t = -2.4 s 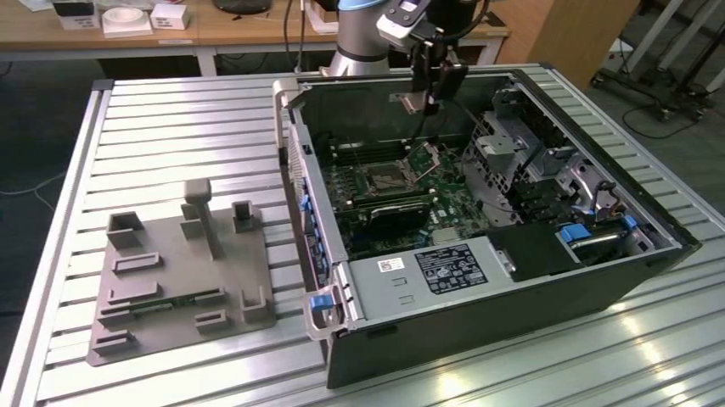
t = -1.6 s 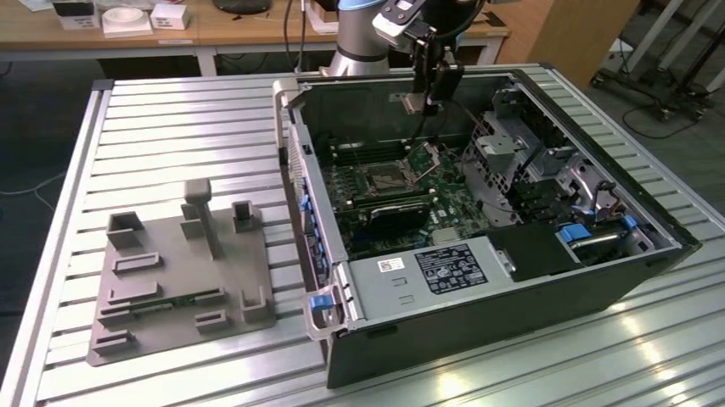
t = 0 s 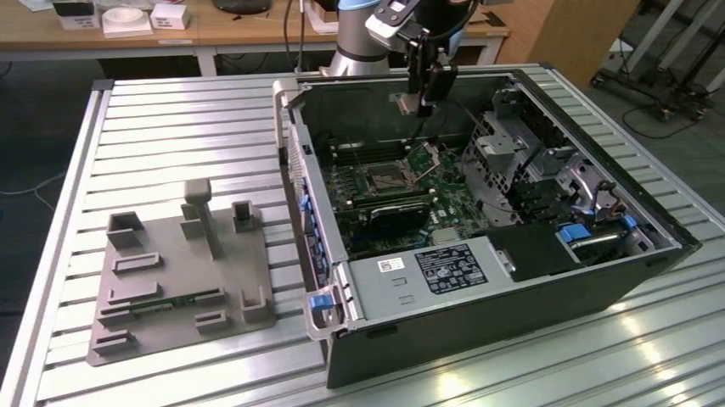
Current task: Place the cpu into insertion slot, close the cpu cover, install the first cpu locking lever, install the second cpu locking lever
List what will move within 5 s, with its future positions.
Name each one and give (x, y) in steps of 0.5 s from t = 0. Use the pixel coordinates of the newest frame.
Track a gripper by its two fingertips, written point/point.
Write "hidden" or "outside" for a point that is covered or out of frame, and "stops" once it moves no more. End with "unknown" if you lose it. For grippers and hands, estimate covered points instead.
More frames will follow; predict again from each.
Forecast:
silver CPU: (413, 103) (409, 105) (405, 107) (404, 108) (403, 109) (402, 110) (402, 110) (401, 111) (401, 112) (400, 117) (399, 122)
gripper: (424, 123)/(415, 104) (419, 124)/(411, 105) (415, 126)/(406, 108) (414, 128)/(405, 110) (414, 129)/(405, 110) (414, 129)/(405, 110) (414, 129)/(405, 110) (412, 129)/(403, 110) (412, 132)/(403, 113) (413, 136)/(402, 117) (411, 140)/(401, 121)

